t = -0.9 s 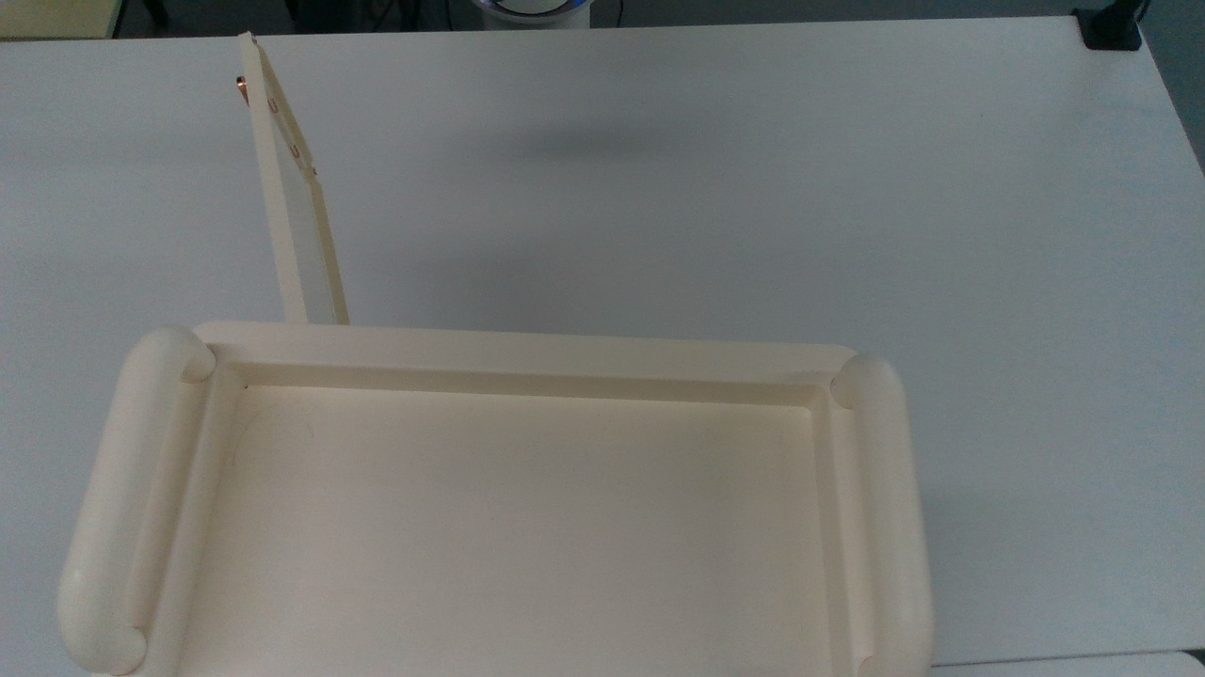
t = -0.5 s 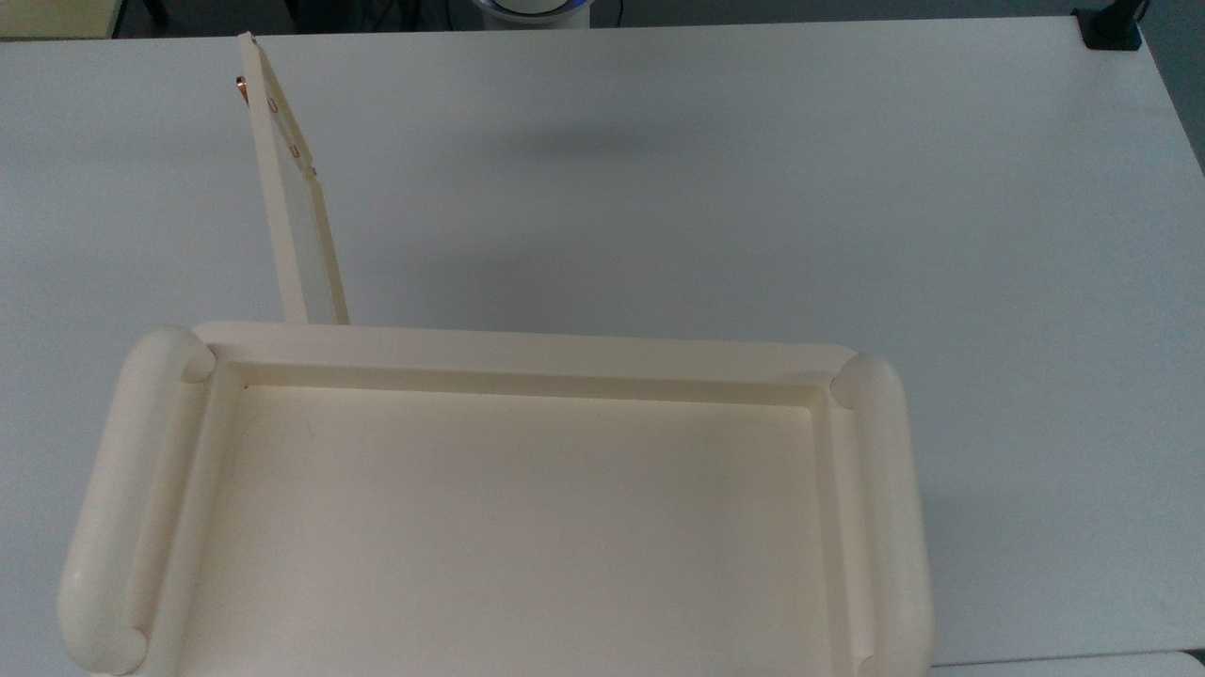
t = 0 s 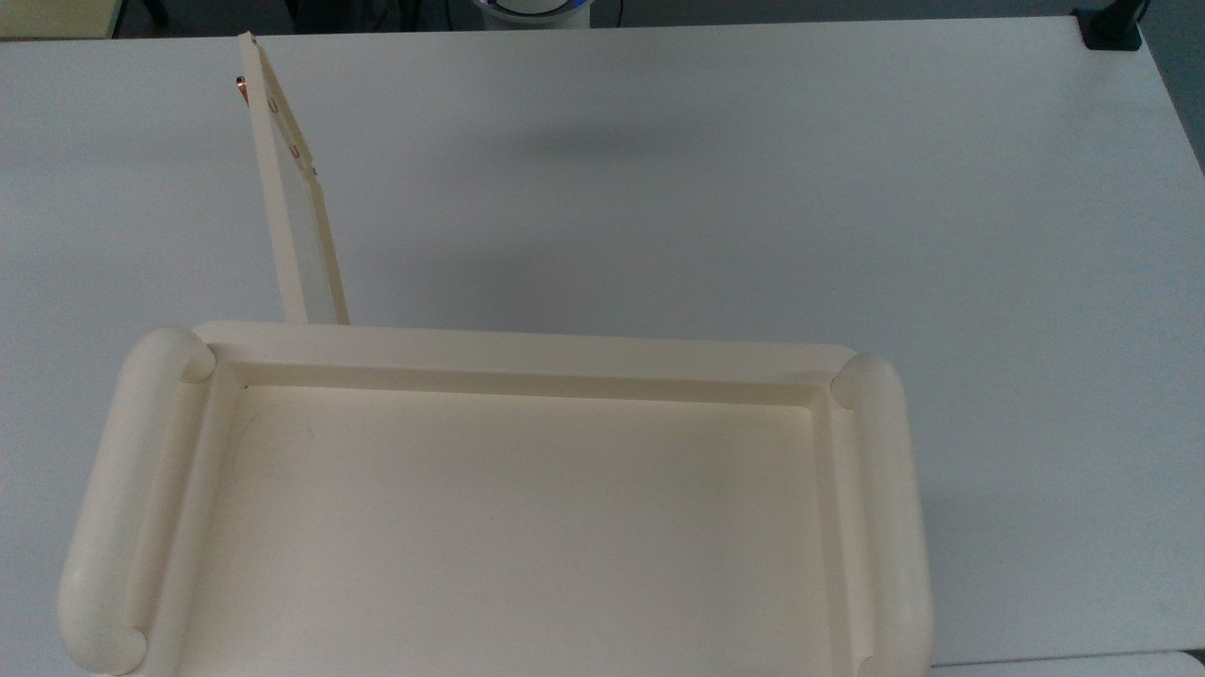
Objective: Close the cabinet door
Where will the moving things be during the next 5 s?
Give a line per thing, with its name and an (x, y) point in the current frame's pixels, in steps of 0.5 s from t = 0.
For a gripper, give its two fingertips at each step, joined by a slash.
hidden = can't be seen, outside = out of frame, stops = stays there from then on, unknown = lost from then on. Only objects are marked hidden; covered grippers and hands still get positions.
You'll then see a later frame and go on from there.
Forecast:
cream cabinet door: (303, 248) (303, 248) (303, 248) (304, 248) (334, 246) (435, 260) (518, 340) (556, 391) hidden hidden hidden
gripper: (402, 4)/outside (403, 3)/(411, 1) outside (151, 122)/(166, 115) (237, 190)/(251, 182) (412, 213)/(426, 206) (614, 247)/(630, 243) (639, 357)/(655, 357) (592, 411)/(608, 413) (590, 430)/(606, 432) (581, 382)/(597, 384)

